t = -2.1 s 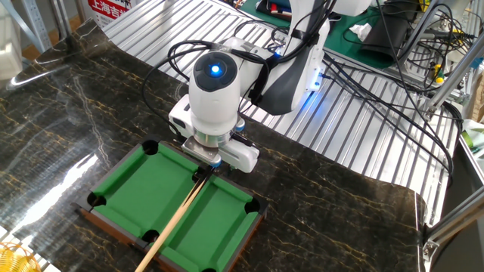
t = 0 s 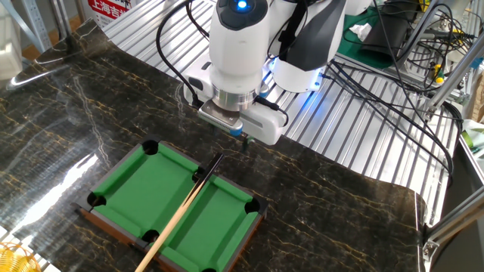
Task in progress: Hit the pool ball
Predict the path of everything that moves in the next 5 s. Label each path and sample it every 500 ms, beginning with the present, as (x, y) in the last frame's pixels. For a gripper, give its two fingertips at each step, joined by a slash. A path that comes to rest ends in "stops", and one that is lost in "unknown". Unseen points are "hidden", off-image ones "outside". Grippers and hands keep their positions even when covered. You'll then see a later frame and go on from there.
gripper: (215, 136)/(246, 153) (215, 136)/(246, 153) (219, 137)/(242, 150) (229, 141)/(229, 141) (227, 140)/(227, 140) (225, 140)/(225, 140) (222, 132)/(222, 132) (213, 115)/(213, 115) (212, 125)/(212, 125) (211, 123)/(211, 123) (210, 118)/(210, 118)

